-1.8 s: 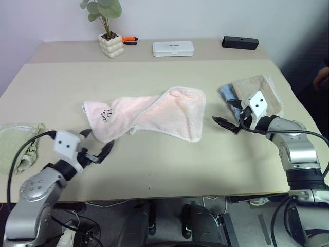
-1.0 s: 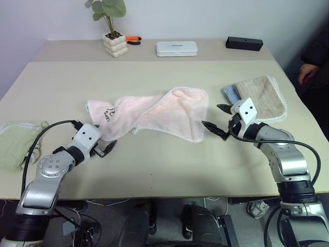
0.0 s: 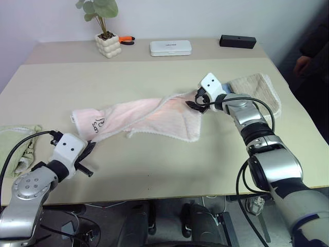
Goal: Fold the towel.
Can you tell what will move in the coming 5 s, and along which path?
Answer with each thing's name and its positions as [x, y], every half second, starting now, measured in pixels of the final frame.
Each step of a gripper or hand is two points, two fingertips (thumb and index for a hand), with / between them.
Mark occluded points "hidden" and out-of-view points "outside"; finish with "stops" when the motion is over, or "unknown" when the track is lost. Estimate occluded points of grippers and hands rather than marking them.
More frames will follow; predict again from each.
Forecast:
pink towel: [142, 117] [140, 119] [131, 61] [132, 109] [131, 118] [131, 120] [132, 120] [132, 120] [135, 119] [153, 114] [154, 115]
left gripper: [91, 140]/[96, 143] [87, 146]/[92, 147] [42, 58]/[49, 60] [56, 127]/[61, 129] [59, 124]/[63, 126] [55, 117]/[66, 120] [53, 114]/[75, 122] [95, 121]/[114, 134] [131, 131]/[145, 147] [128, 132]/[144, 148] [128, 132]/[144, 147]
right gripper: [197, 91]/[185, 102] [193, 90]/[189, 94] [216, 18]/[215, 19] [215, 96]/[213, 99] [203, 96]/[201, 99] [197, 87]/[193, 94] [209, 87]/[198, 101] [205, 105]/[197, 111] [194, 111]/[193, 108] [217, 103]/[216, 100] [208, 102]/[205, 104]
human hand: [298, 71]/[294, 74] [297, 72]/[293, 75] outside [294, 69]/[289, 72] [293, 69]/[288, 72] [292, 68]/[288, 72] [298, 60]/[293, 62] outside outside outside outside

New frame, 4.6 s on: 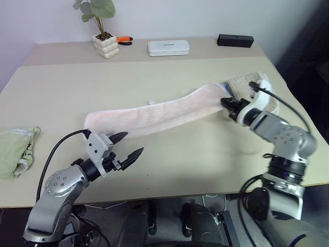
pink towel: [157, 113] [153, 116] [150, 118] [147, 120] [147, 120] [147, 120] [142, 120] [118, 119] [132, 120] [144, 120] [144, 120]
left gripper: [128, 132]/[144, 148] [128, 132]/[144, 147] [128, 132]/[144, 147] [123, 132]/[140, 143] [107, 143]/[126, 144] [107, 137]/[108, 134] [93, 126]/[94, 123] [71, 109]/[74, 107] [119, 115]/[127, 118] [151, 116]/[166, 123] [118, 101]/[125, 103]
right gripper: [222, 101]/[221, 99] [204, 102]/[201, 105] [187, 103]/[181, 112] [179, 99]/[174, 105] [171, 104]/[165, 113] [148, 112]/[143, 139] [146, 118]/[140, 144] [162, 116]/[154, 140] [167, 113]/[159, 136] [175, 111]/[165, 133] [160, 97]/[158, 100]

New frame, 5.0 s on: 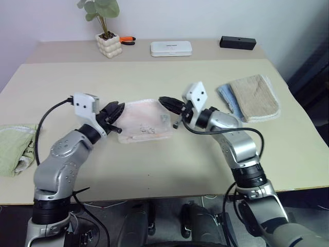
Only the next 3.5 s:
pink towel: [144, 120] [144, 123] [147, 123] [149, 123] [96, 105] [17, 121] [3, 145] [3, 145]
left gripper: [118, 101]/[125, 103] [136, 121]/[141, 123] [137, 125]/[141, 125] [139, 128]/[141, 127] [84, 111]/[86, 109] [12, 136]/[13, 134] outside [30, 105]/[58, 104]
right gripper: [160, 97]/[158, 100] [154, 122]/[153, 125] [155, 119]/[152, 131] [157, 117]/[151, 138] [159, 115]/[151, 142] [158, 116]/[152, 143] [164, 109]/[156, 134] [178, 99]/[166, 119]

